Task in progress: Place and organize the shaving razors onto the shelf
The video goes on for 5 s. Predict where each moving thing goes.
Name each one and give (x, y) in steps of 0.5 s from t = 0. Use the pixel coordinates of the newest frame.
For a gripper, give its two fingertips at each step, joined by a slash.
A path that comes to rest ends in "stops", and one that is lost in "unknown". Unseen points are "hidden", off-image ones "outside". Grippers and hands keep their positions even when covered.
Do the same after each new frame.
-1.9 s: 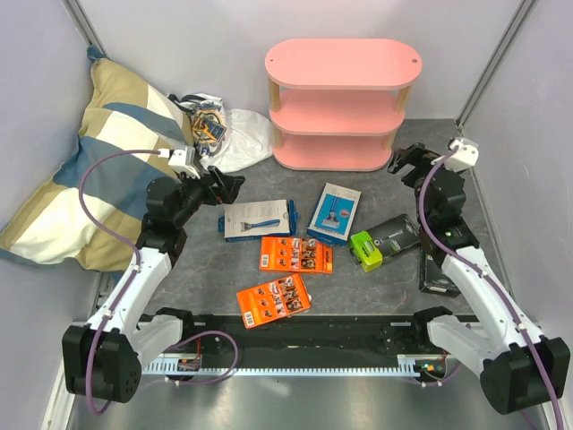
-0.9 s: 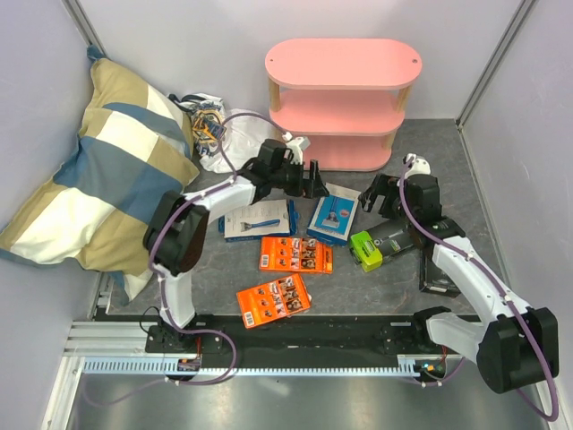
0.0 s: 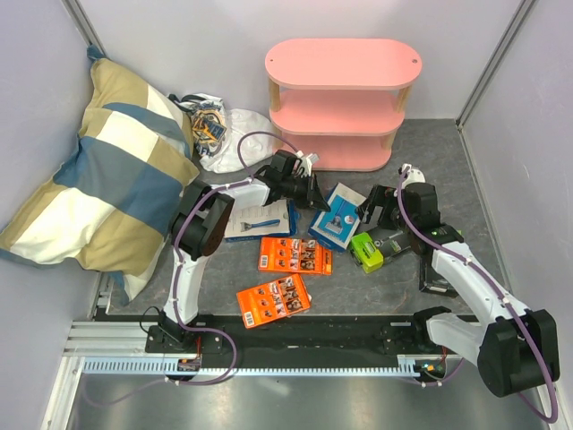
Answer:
blue razor box: (338, 217) (329, 207) (324, 201) (326, 205) (319, 212) (313, 210) (306, 198) (304, 200) (299, 173) (294, 134) (302, 91)
robot's left gripper: (328, 210)/(328, 210) (323, 207)/(323, 207) (311, 194)/(311, 194) (311, 200)/(314, 200) (311, 205)/(311, 206) (304, 201)/(304, 200) (298, 193)/(298, 192) (286, 186)/(284, 179) (253, 156)/(265, 156) (217, 172)/(241, 165) (259, 147)/(285, 153)
robot's right gripper: (358, 210)/(383, 214) (352, 209)/(376, 213) (331, 216)/(347, 220) (324, 216)/(328, 216) (318, 223)/(321, 222) (315, 228)/(324, 223) (317, 228)/(321, 226) (318, 230)/(322, 229) (314, 205)/(319, 204) (306, 153)/(310, 152) (311, 80)/(315, 81)

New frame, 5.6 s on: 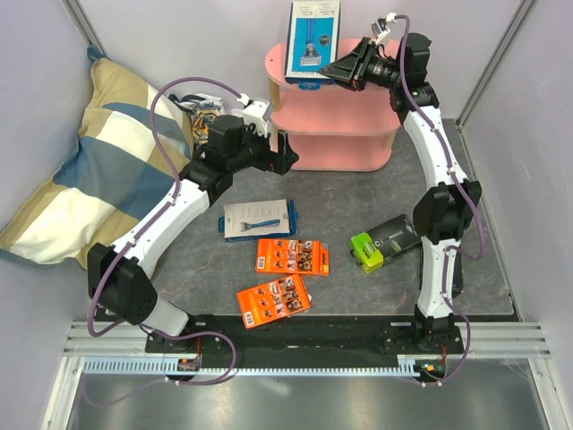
blue razor box: (312, 41) (309, 52) (308, 58) (316, 56) (321, 58) (328, 62) stops
robot's left gripper: (271, 147)/(297, 156) (273, 144)/(299, 153) (289, 112)/(314, 121) (306, 96)/(328, 102) (301, 108)/(323, 115) (297, 104)/(319, 111) (299, 95)/(322, 101) (295, 116)/(318, 123) (270, 155)/(294, 161) (244, 204)/(267, 197) (238, 250)/(259, 237)
robot's right gripper: (322, 72)/(324, 76) (323, 67)/(327, 77) (324, 70)/(329, 80) (325, 72)/(330, 82) (333, 73)/(339, 84) (342, 74)/(348, 86) (342, 83)/(350, 93) (355, 91)/(367, 104) (351, 147)/(367, 156) (293, 216)/(313, 216) (278, 198)/(298, 195)

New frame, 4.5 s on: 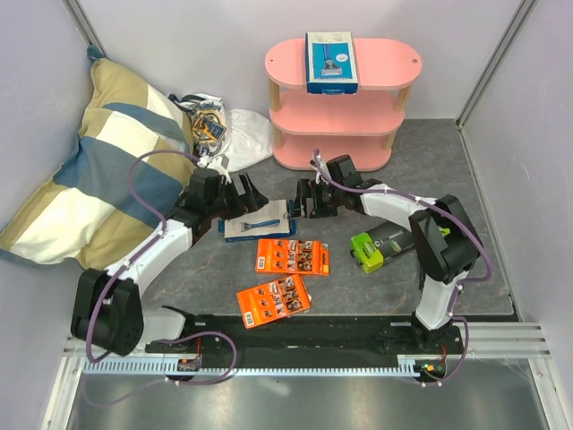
white and blue razor box: (259, 220) (259, 220) (258, 217) (267, 207) (267, 206) (267, 206) (266, 208) (268, 199) (271, 194) stops
orange razor pack: (292, 257) (292, 257) (292, 257) (291, 258) (291, 258) (291, 261) (290, 270) stops
robot's left gripper: (243, 208)/(266, 201) (238, 253)/(259, 240) (250, 237)/(266, 220) (249, 219)/(265, 203) (256, 215)/(265, 206) (261, 213)/(264, 210) (258, 211)/(261, 209) (260, 205)/(263, 203) (263, 199)/(266, 197) (264, 198)/(267, 196) (263, 198)/(269, 193)
robot's right gripper: (291, 215)/(311, 215) (276, 200)/(295, 196) (267, 207)/(283, 202) (276, 218)/(290, 214) (276, 223)/(287, 221) (277, 226)/(290, 224) (291, 214)/(306, 215) (281, 213)/(289, 217) (277, 224)/(284, 228) (280, 222)/(283, 225) (282, 221)/(284, 223)

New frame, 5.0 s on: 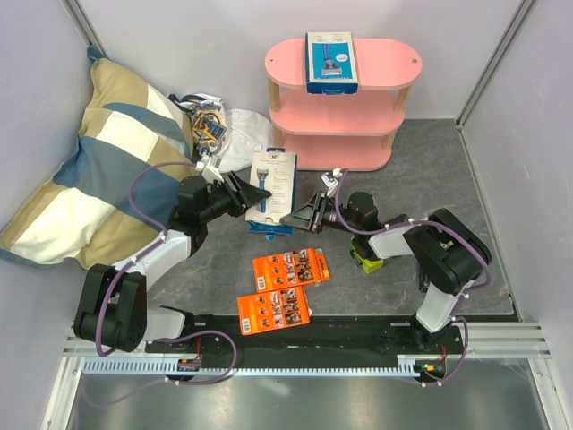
white and blue razor box: (272, 192) (280, 168) (288, 144) (296, 120) (351, 73) (401, 31) (395, 40) (390, 49) (386, 57) (384, 60) (383, 63)
robot's left gripper: (262, 199)/(270, 193) (242, 188)/(260, 182) (227, 164)/(246, 158) (209, 149)/(231, 143) (225, 142)/(245, 136) (234, 147)/(253, 140) (236, 149)/(254, 142) (236, 143)/(255, 135) (242, 127)/(261, 121) (246, 120)/(265, 114) (247, 120)/(266, 113)
robot's right gripper: (282, 221)/(284, 222) (288, 226)/(292, 227) (294, 210)/(299, 208) (312, 157)/(317, 156) (367, 63)/(372, 64) (405, 57)/(407, 62) (399, 71)/(400, 77) (397, 78)/(397, 84) (394, 85)/(394, 92) (392, 82)/(393, 95) (405, 75)/(407, 91)

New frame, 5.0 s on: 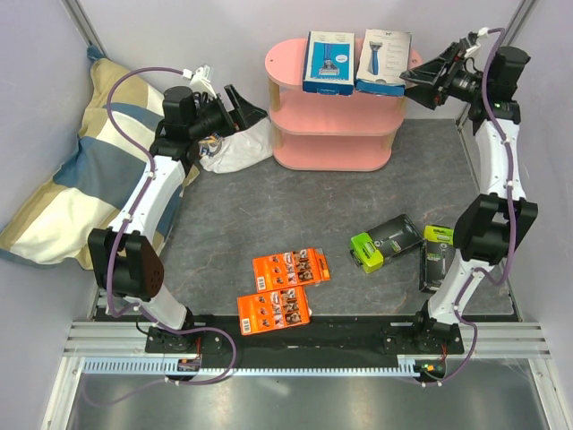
orange razor pack: (290, 270) (290, 270) (290, 270) (290, 270) (290, 270) (290, 270) (290, 270) (290, 266) (291, 260) (287, 251) (286, 250)
robot's left gripper: (247, 120)/(266, 113) (247, 121)/(266, 114) (247, 108)/(266, 102) (248, 109)/(267, 103) (247, 112)/(267, 106) (241, 158)/(262, 152) (261, 219)/(283, 214) (248, 265)/(273, 258) (260, 264)/(284, 256) (266, 224)/(291, 218) (284, 213)/(306, 208)
robot's right gripper: (403, 76)/(405, 92) (425, 59)/(430, 73) (406, 54)/(410, 66) (401, 48)/(405, 59) (410, 47)/(416, 60) (406, 99)/(419, 111) (326, 213)/(343, 216) (304, 252)/(322, 251) (299, 248)/(314, 249) (303, 254)/(316, 254) (299, 267)/(305, 268)

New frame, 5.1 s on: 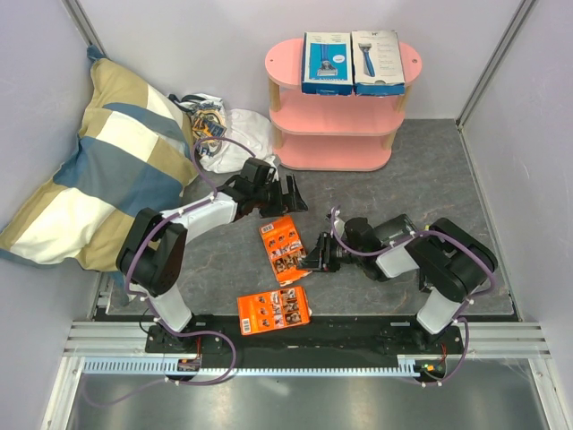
orange razor pack: (286, 250) (286, 235) (286, 219) (285, 214) (288, 208) (291, 205) (295, 203) (294, 202) (296, 173) (297, 133) (297, 114)
robot's left gripper: (284, 213)/(306, 209) (256, 192)/(280, 187) (252, 228)/(274, 222) (273, 215)/(284, 213) (284, 204)/(286, 204) (292, 192)/(293, 191) (294, 193)/(294, 191) (294, 195)/(295, 189) (260, 158)/(271, 155) (249, 163)/(267, 162) (262, 170)/(281, 172)
robot's right gripper: (299, 267)/(304, 268) (299, 253)/(303, 254) (300, 233)/(303, 234) (299, 235)/(302, 235) (302, 233)/(308, 234) (311, 232)/(317, 234) (308, 226)/(312, 228) (306, 226)/(308, 227) (309, 199)/(311, 200) (309, 148)/(310, 150) (308, 135)/(309, 138)

